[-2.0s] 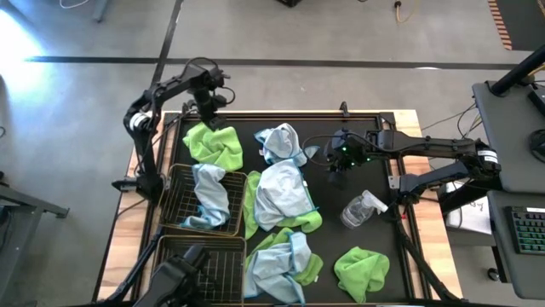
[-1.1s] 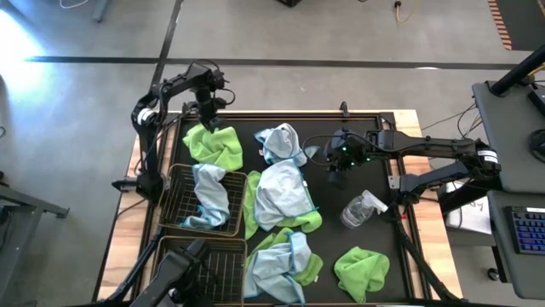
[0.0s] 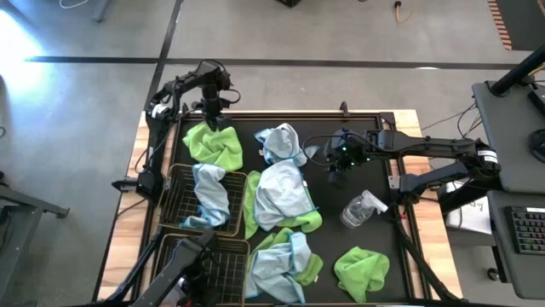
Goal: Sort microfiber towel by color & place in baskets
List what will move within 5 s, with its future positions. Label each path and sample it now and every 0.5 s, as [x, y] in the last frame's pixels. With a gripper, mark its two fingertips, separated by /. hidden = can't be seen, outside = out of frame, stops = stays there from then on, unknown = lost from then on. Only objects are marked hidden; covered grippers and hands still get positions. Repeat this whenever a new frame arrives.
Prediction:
green microfiber towel: [215, 147] [215, 147] [215, 147] [215, 147] [215, 146] [215, 145] [213, 135] [211, 131] [212, 141] [203, 145] [189, 155]
left gripper: [212, 132]/[219, 130] [215, 133]/[222, 133] [216, 135]/[223, 135] [215, 136]/[222, 137] [216, 136]/[221, 136] [216, 131]/[220, 131] [213, 118]/[217, 115] [204, 117]/[208, 114] [194, 126]/[197, 123] [177, 136]/[179, 134] [163, 149]/[165, 147]

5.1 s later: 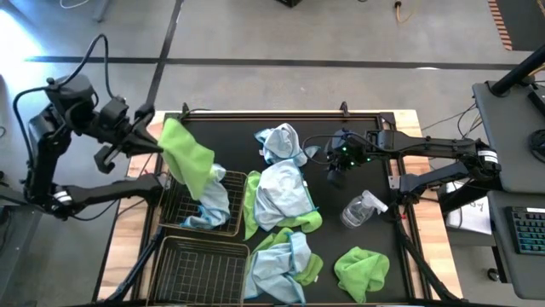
green microfiber towel: [186, 158] [204, 183] [219, 210] [218, 236] [209, 251] [197, 273] [197, 276] [208, 264] [210, 264] stops
left gripper: [161, 152]/[163, 149] [181, 178]/[183, 175] [197, 207]/[199, 204] [193, 245]/[196, 242] [181, 276]/[183, 273] [169, 289]/[172, 286] [176, 277]/[178, 274] [188, 271]/[190, 267] [193, 267]/[195, 264] [198, 263]/[201, 260] [203, 258]/[205, 255]

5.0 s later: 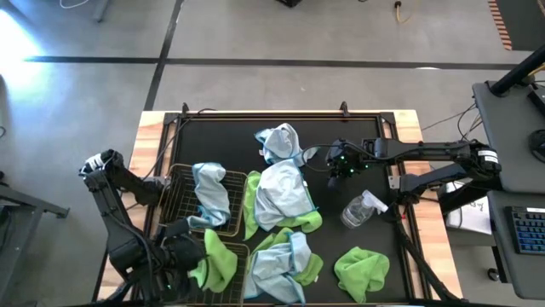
green microfiber towel: [214, 263] [212, 276] stops
left gripper: [203, 258]/[205, 255] [194, 269]/[205, 252] [194, 252]/[211, 224] [199, 231]/[212, 199] [201, 224]/[209, 185] [206, 230]/[215, 193] [211, 235]/[220, 199] [212, 236]/[221, 200] [207, 223]/[214, 187] [194, 203]/[196, 170] [191, 202]/[196, 170]
right gripper: [330, 172]/[328, 159] [329, 172]/[327, 159] [321, 172]/[319, 156] [308, 169]/[306, 153] [297, 165]/[296, 150] [282, 162]/[282, 146] [284, 158]/[281, 144] [287, 155]/[283, 143] stops

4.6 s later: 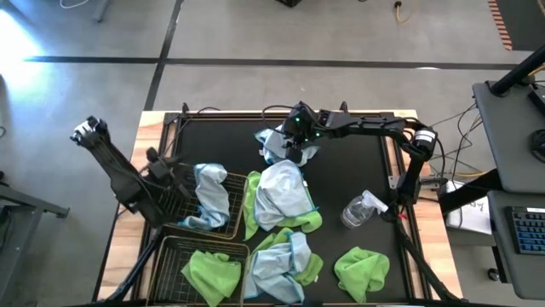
left gripper: [191, 199]/[192, 167] [191, 203]/[196, 171] [192, 207]/[200, 175] [194, 221]/[204, 193] [198, 250]/[206, 233] [202, 279]/[208, 272] [204, 279]/[209, 277] [202, 282]/[207, 280] [192, 268]/[197, 265] [192, 245]/[197, 241] [192, 239]/[197, 236]
right gripper: [288, 154]/[283, 143] [288, 155]/[283, 145] [289, 156]/[284, 147] [290, 158]/[285, 148] [292, 160]/[287, 150] [294, 161]/[289, 152] [295, 162]/[290, 153] [295, 164]/[291, 156] [295, 165]/[292, 158] stops

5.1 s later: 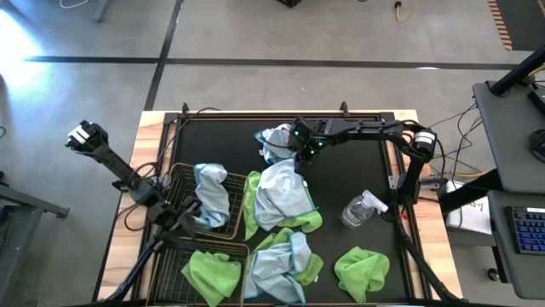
left gripper: [192, 239]/[197, 236] [197, 237]/[201, 234] [202, 217]/[206, 211] [186, 156]/[193, 156] [152, 107]/[164, 125] [137, 107]/[151, 128] [122, 107]/[139, 131] [127, 113]/[144, 136] [131, 112]/[149, 135] [153, 110]/[163, 119] [176, 113]/[181, 113]

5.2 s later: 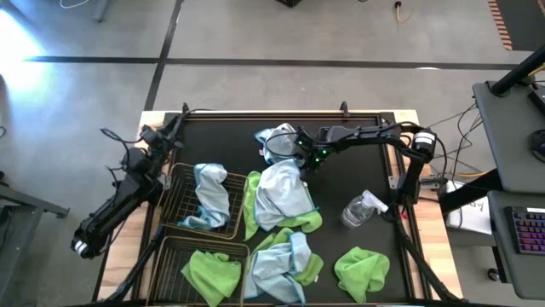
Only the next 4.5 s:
left gripper: [183, 115]/[187, 113] [184, 122]/[188, 125] stops
right gripper: [302, 176]/[299, 170] [302, 175]/[299, 170] [300, 174]/[298, 169] [299, 173]/[297, 168] [295, 168]/[292, 165] [291, 161]/[288, 158] [289, 160]/[286, 157] [287, 161]/[284, 157] [285, 161]/[281, 156] [280, 160]/[272, 151]

